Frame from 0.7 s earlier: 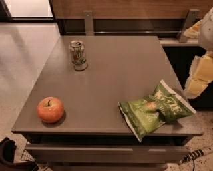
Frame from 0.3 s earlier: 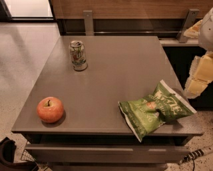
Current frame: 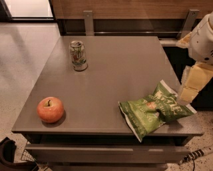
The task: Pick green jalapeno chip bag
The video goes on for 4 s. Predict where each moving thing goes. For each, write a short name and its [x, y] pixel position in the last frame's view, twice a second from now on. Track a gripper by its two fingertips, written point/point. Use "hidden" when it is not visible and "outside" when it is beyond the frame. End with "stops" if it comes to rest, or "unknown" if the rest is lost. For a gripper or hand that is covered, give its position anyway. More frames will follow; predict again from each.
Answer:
green jalapeno chip bag: [155, 110] [155, 110] [155, 110] [154, 109] [153, 107] [153, 107] [153, 95] [153, 78] [154, 62]
robot gripper: [176, 45]/[181, 103] [164, 64]/[171, 117] [150, 81]/[160, 126] [141, 94]/[150, 126] [142, 97]/[147, 121] [142, 97]/[147, 119] [143, 84]/[146, 106] [145, 66]/[146, 88] [149, 49]/[148, 72]

